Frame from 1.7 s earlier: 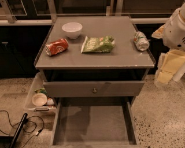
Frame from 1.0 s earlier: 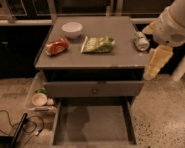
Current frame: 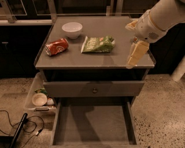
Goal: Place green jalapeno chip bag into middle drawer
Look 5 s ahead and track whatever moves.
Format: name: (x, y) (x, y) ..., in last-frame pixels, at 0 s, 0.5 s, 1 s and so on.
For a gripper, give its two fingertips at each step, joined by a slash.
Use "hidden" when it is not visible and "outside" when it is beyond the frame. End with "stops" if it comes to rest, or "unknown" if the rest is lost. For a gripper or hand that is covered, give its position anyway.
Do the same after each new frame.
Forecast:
robot gripper with yellow fingers: (126, 27)/(129, 67) (123, 29)/(122, 65) (119, 30)/(116, 63) (117, 31)/(111, 61) (116, 30)/(109, 58) (112, 30)/(106, 56) (108, 31)/(103, 55) (103, 34)/(100, 52) (102, 36)/(99, 49) (102, 36)/(99, 48) (102, 37)/(99, 46)

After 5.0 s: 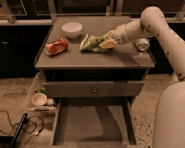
green jalapeno chip bag: (96, 44) (98, 47) (104, 50) (111, 54) (115, 63) (114, 81) (114, 97) (113, 108) (111, 111) (106, 117) (103, 119)
robot gripper with yellow fingers: (102, 37)/(99, 46) (104, 39)/(102, 47) (110, 42)/(108, 50) (117, 46)/(116, 54) (123, 55)/(121, 63) (121, 74)/(120, 82) (120, 92)/(120, 98) (118, 103)/(118, 109) (115, 106)/(115, 112) (110, 112)/(109, 118) (106, 114)/(106, 120)

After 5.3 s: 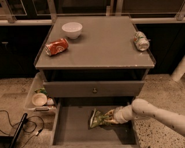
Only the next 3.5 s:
robot gripper with yellow fingers: (105, 115)/(104, 121) (105, 116)/(104, 121) (105, 116)/(104, 121) (106, 111)/(105, 128) (108, 106)/(106, 135) (111, 105)/(108, 136) (117, 104)/(114, 138) (123, 102)/(121, 140)

